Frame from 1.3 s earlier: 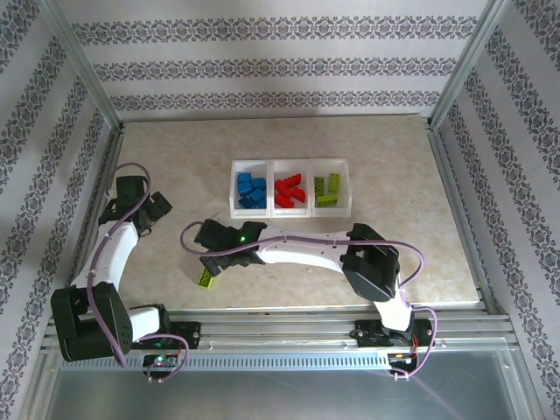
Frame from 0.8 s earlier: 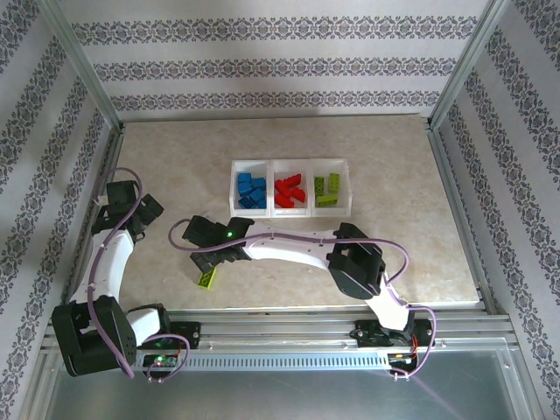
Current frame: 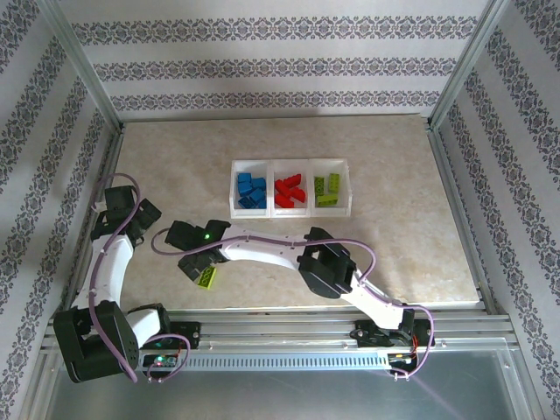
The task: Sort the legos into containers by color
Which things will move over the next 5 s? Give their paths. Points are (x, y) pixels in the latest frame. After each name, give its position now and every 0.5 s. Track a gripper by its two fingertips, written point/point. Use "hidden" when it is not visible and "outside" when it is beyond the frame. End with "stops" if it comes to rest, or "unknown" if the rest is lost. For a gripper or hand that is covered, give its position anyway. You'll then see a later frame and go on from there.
lime green lego brick: (207, 277) (207, 277) (213, 278) (219, 276) (221, 275) hidden hidden (325, 186) stops
robot's right gripper: (194, 266)/(218, 245) (196, 275)/(219, 253) (205, 280)/(227, 258) (217, 280)/(229, 268) (219, 276)/(226, 270) (250, 231)/(257, 227) (300, 192)/(308, 192) (321, 184)/(328, 184) (326, 186)/(334, 187) (323, 183)/(336, 184) (325, 173)/(343, 174)

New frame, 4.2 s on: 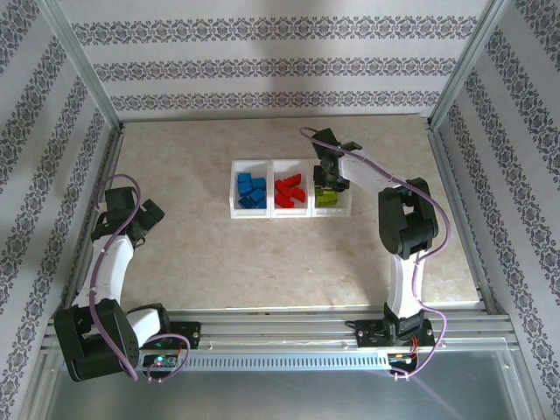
robot's left gripper: (129, 236)/(153, 213) (129, 235)/(153, 213) (129, 235)/(153, 213) (129, 235)/(154, 213) (132, 234)/(156, 212) (141, 221)/(167, 205) (151, 209)/(182, 204) (156, 202)/(186, 200) (167, 197)/(196, 197) stops
robot's right gripper: (324, 186)/(334, 186) (322, 182)/(337, 183) (332, 177)/(353, 179) (357, 192)/(390, 198) (388, 198)/(420, 212) (392, 197)/(424, 210) (389, 192)/(421, 201) (387, 189)/(420, 198) (383, 194)/(414, 202) (371, 196)/(401, 200) (360, 191)/(389, 189)

